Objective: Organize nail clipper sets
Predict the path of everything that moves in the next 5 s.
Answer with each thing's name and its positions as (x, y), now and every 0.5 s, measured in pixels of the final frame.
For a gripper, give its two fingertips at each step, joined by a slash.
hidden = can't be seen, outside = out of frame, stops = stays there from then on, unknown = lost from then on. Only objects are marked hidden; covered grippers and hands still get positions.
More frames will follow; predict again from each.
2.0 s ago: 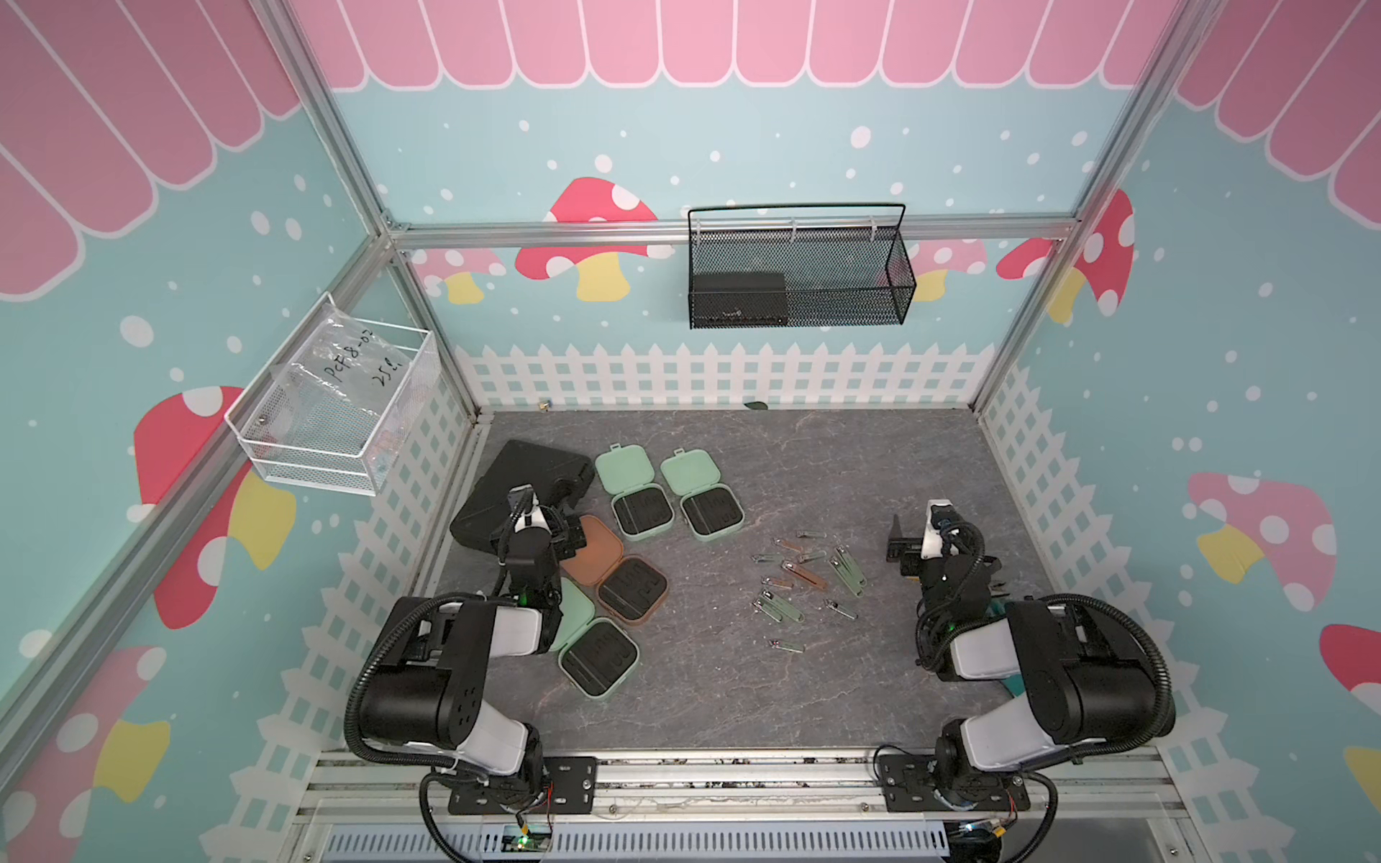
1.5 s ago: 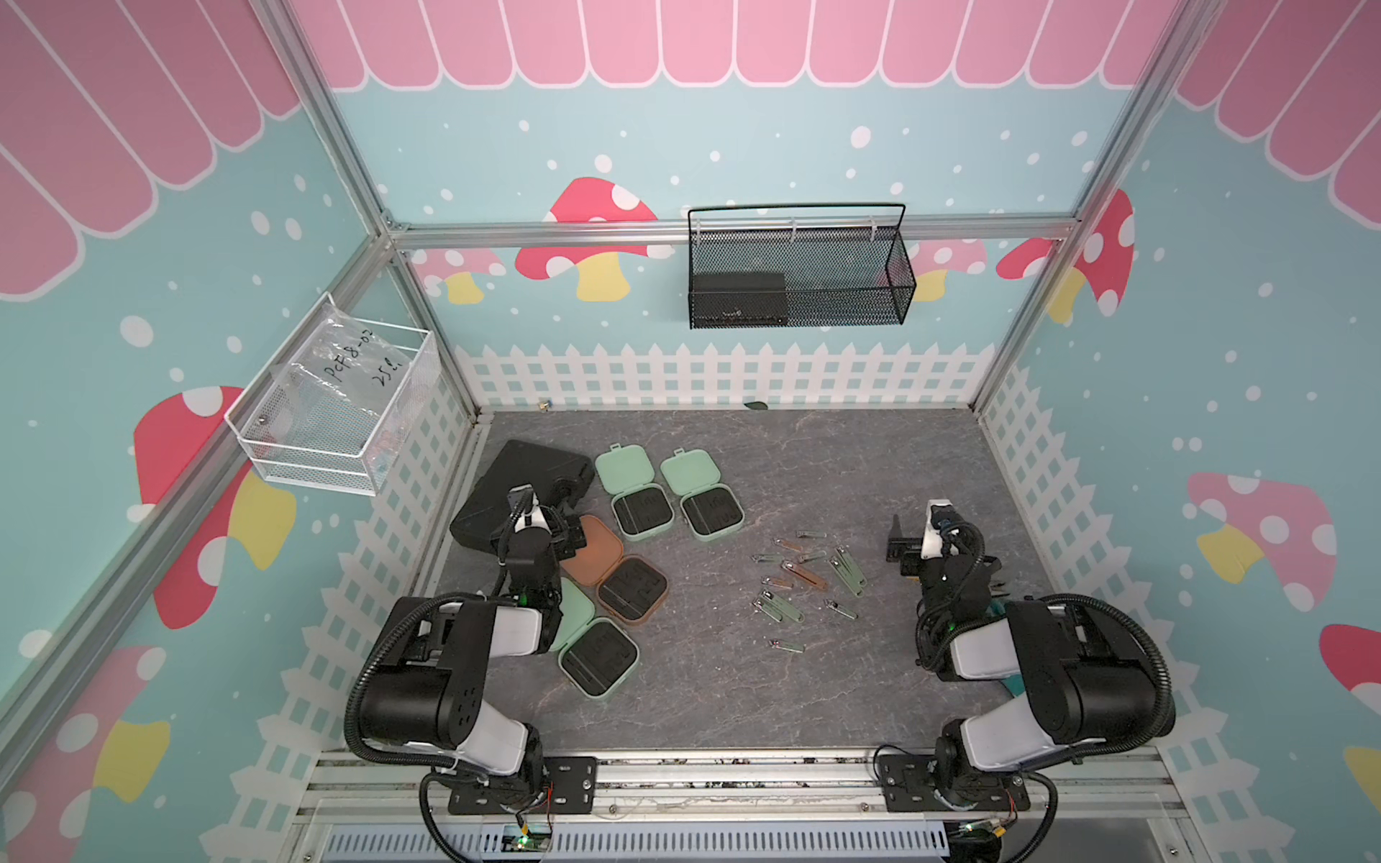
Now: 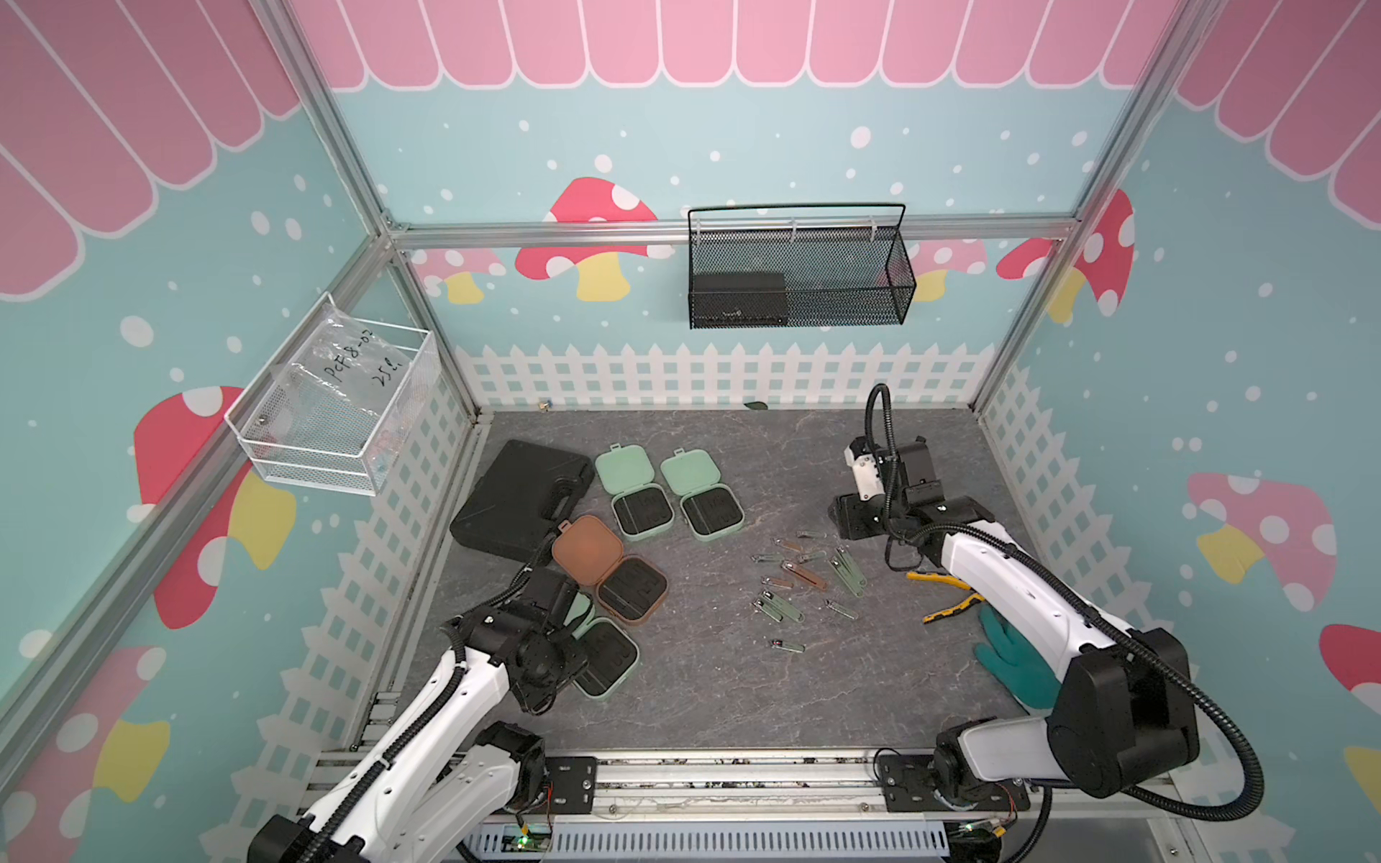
mint green clipper case: (585, 636) (586, 637) (588, 638) (597, 640) (634, 650) (664, 652) (680, 639) (665, 611) (684, 604) stops
brown clipper case: (611, 570) (611, 570) (611, 570) (613, 568) (625, 561) (634, 556) stops
robot's left gripper: (555, 689)/(578, 668) (574, 688)/(588, 673) (576, 693)/(586, 683) (587, 691)/(590, 687) (613, 715)/(616, 712) (654, 695)/(657, 693) (667, 688)/(669, 686) (653, 654)/(655, 652) (664, 661)/(685, 644) (655, 645)/(688, 620) (630, 629)/(656, 612)
robot's right gripper: (830, 511)/(862, 505) (830, 514)/(852, 509) (830, 517)/(848, 513) (829, 518)/(847, 514) (827, 516)/(845, 513) (828, 513)/(846, 509) (827, 512)/(846, 508) (827, 513)/(846, 509) (827, 516)/(846, 511) (816, 528)/(841, 521) (820, 557)/(846, 550)

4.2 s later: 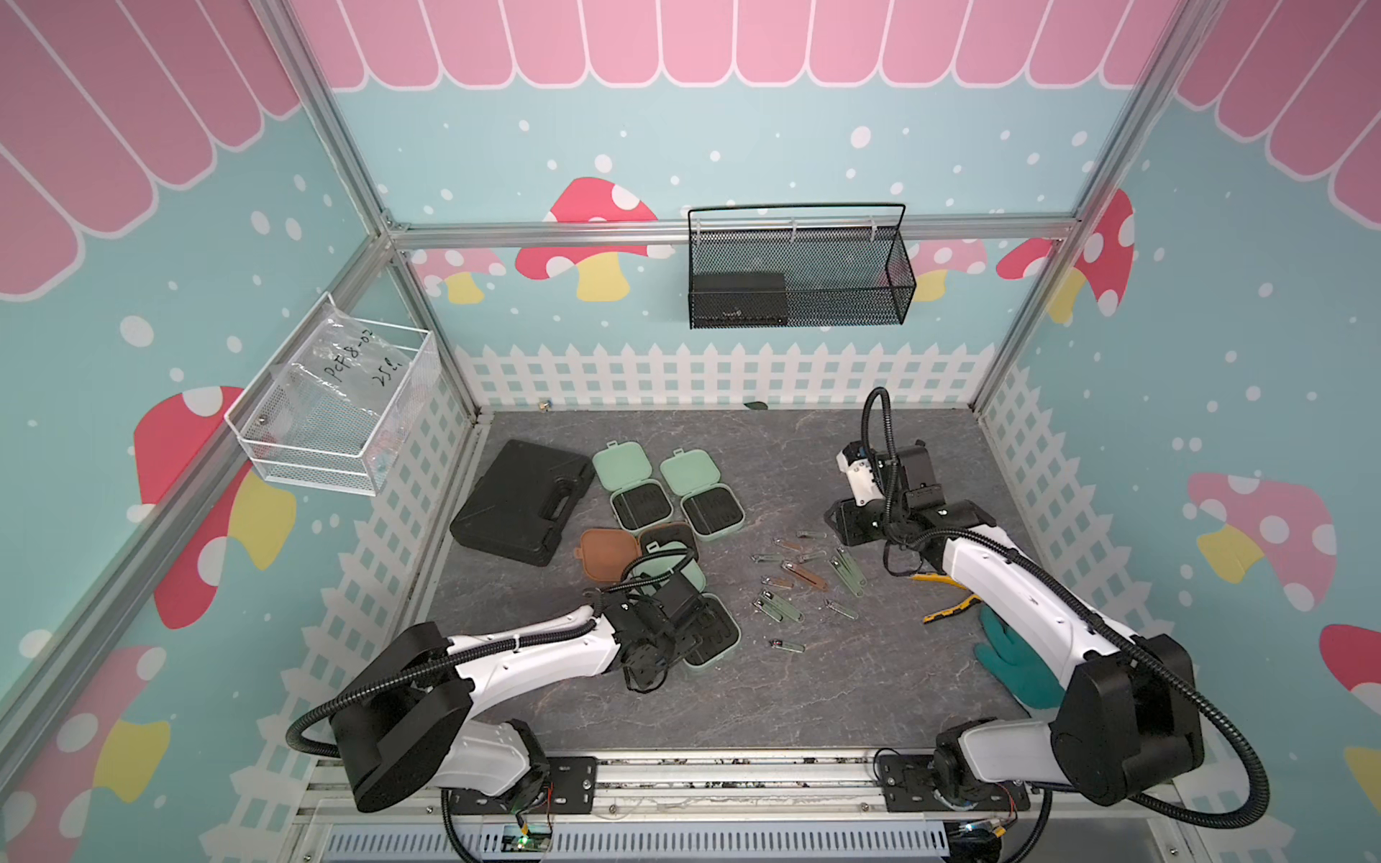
green nail clipper: (781, 604) (781, 604) (781, 604) (781, 604) (781, 604) (781, 604) (781, 604) hidden hidden (701, 641) (701, 641)
robot's left gripper: (657, 664)/(690, 638) (642, 627)/(675, 603) (626, 641)/(652, 625) (631, 629)/(656, 615) (632, 628)/(656, 614) (632, 629)/(656, 614) (634, 630)/(656, 617) (631, 625)/(650, 613) stops
robot's right gripper: (825, 517)/(846, 512) (819, 540)/(845, 532) (812, 580)/(839, 572) (785, 611)/(809, 596) (788, 619)/(810, 604) (776, 612)/(795, 599) (780, 609)/(788, 603) (739, 605)/(747, 599) (693, 634)/(702, 628) stops

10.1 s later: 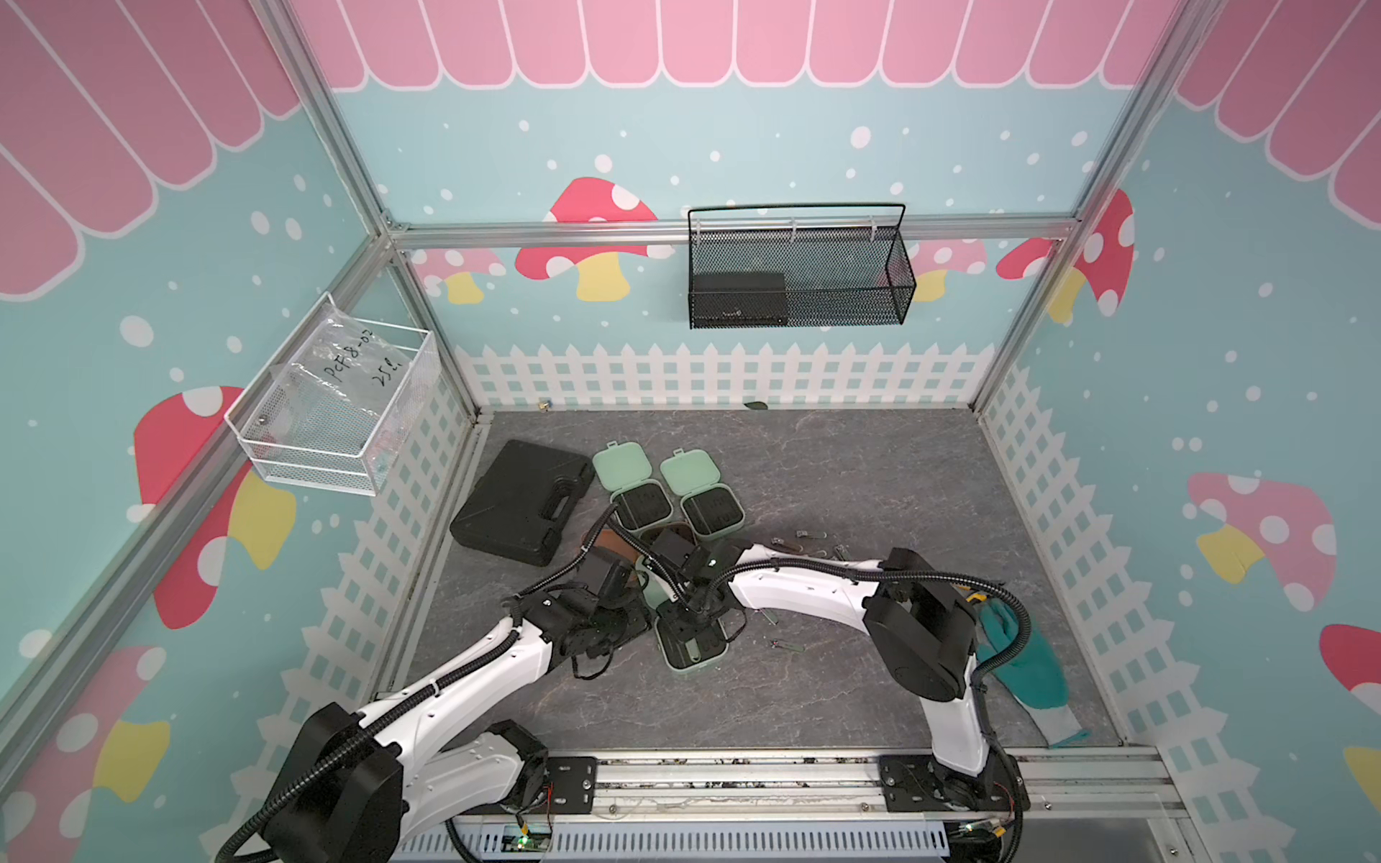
robot's left gripper: (629, 628)/(649, 615) (629, 627)/(649, 615) (592, 624)/(610, 611) (599, 624)/(614, 613) (605, 625)/(615, 617) (609, 626)/(615, 622) (614, 627)/(618, 624) (619, 626)/(622, 623) (623, 621)/(626, 619) stops

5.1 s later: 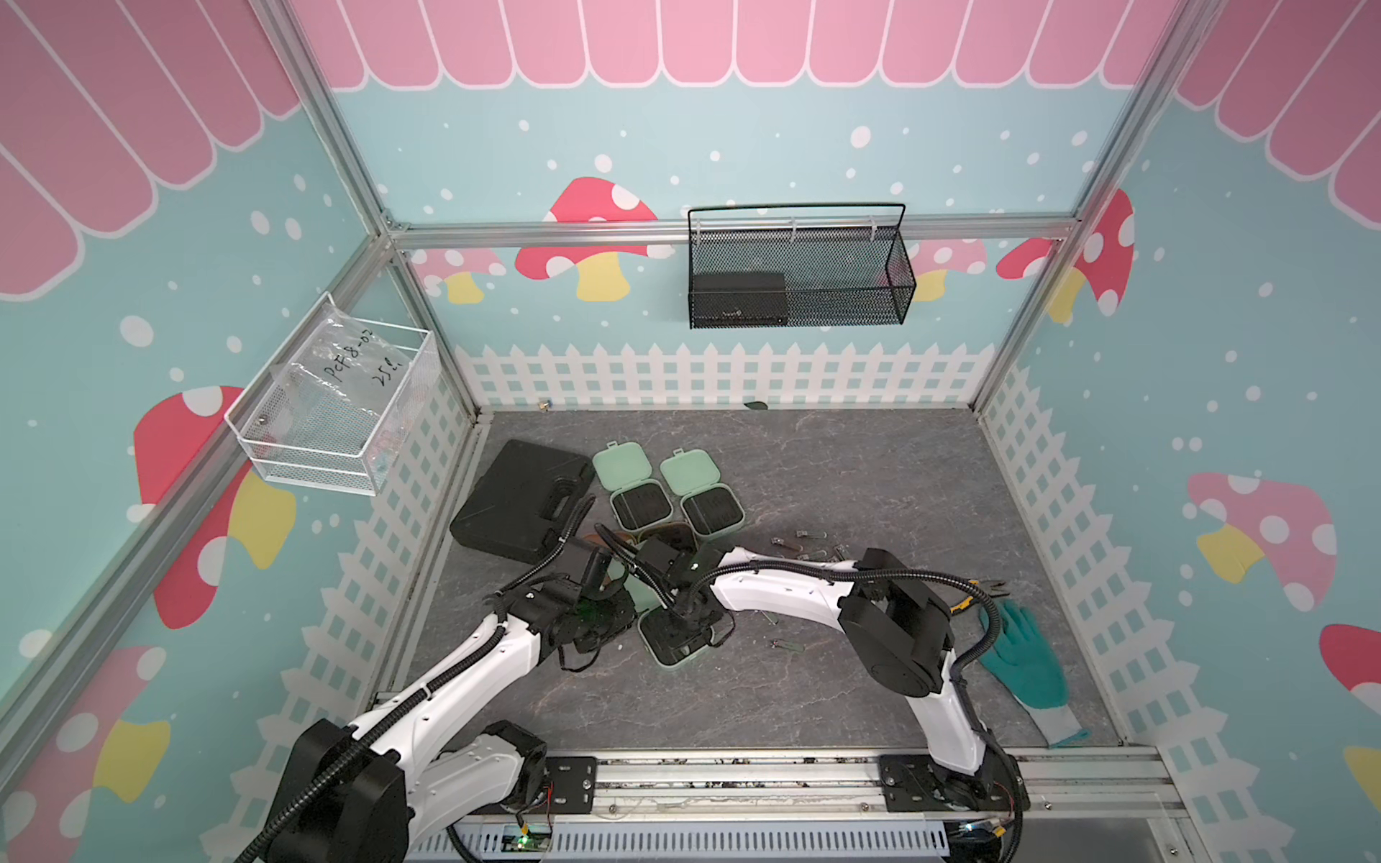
green nail clipper: (675, 639) (675, 636) hidden hidden (852, 548) stops
robot's right gripper: (673, 637)/(678, 634) (668, 623)/(673, 620) (731, 590)/(736, 587) (785, 564)/(790, 561) (873, 537)/(878, 535) (870, 524)/(875, 522) (855, 519)/(870, 516) (859, 519)/(864, 518) (892, 521)/(897, 519) (890, 523)/(901, 517) (886, 522)/(888, 521)

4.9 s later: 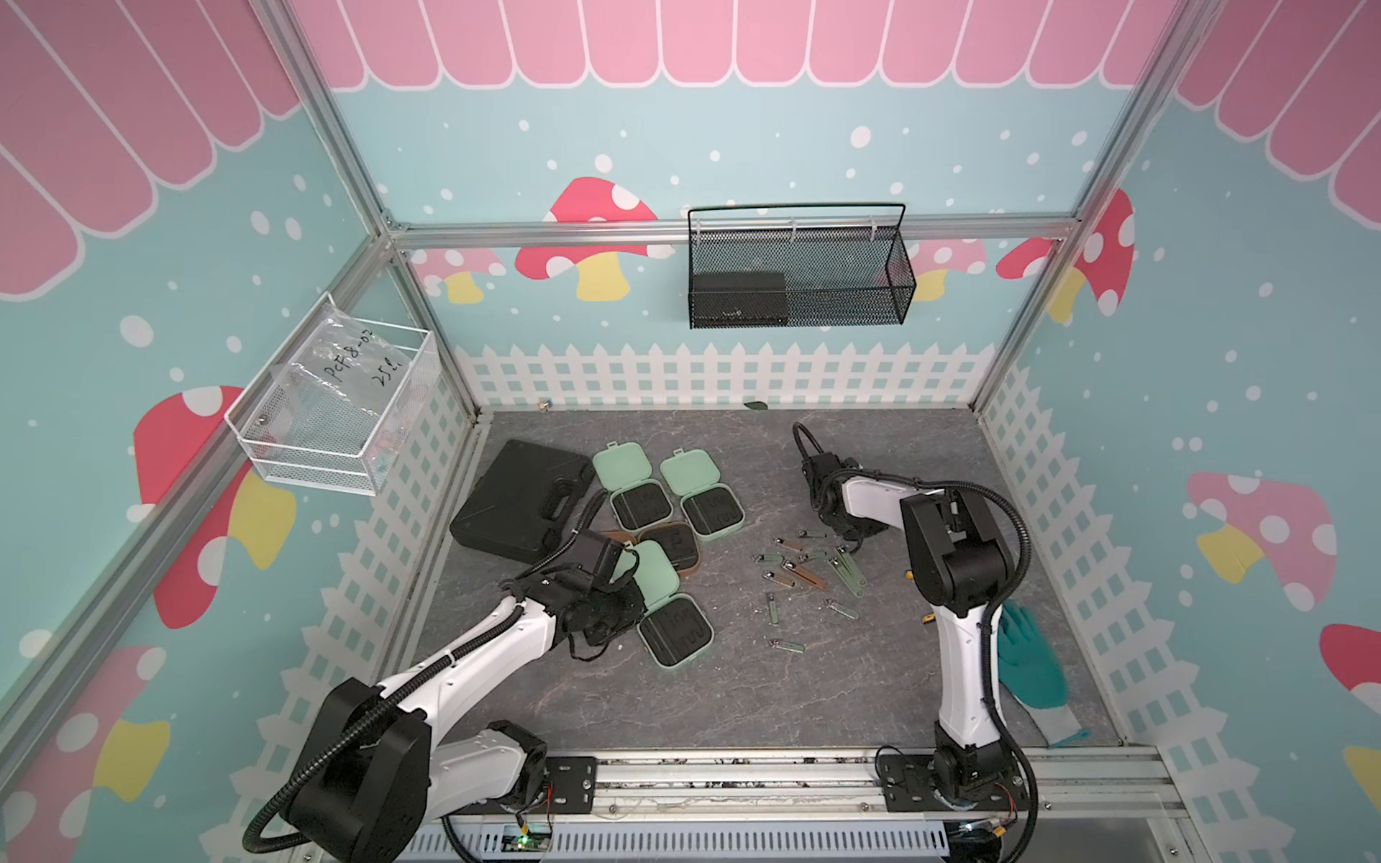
green nail clipper: (852, 548) (850, 548) (866, 498) (885, 495) (893, 498) (894, 498) (895, 498) (896, 495) (869, 500) (741, 579) (681, 634)
robot's left gripper: (641, 614)/(642, 614) (643, 615)/(644, 615) (642, 616)/(644, 614) (639, 605)/(656, 595) (641, 591)/(659, 579) (645, 592)/(662, 581) (645, 592)/(663, 581) (644, 590)/(662, 579) (626, 581)/(644, 570) (587, 592)/(604, 580) (583, 607)/(600, 595)
robot's right gripper: (886, 522)/(890, 520) (884, 523)/(886, 522) (859, 496)/(882, 488) (890, 486)/(917, 473) (877, 505)/(901, 489) (885, 508)/(904, 495) (889, 508)/(901, 500) (889, 505)/(896, 502) (864, 468)/(873, 465) (719, 590)/(728, 585) (660, 638)/(669, 634)

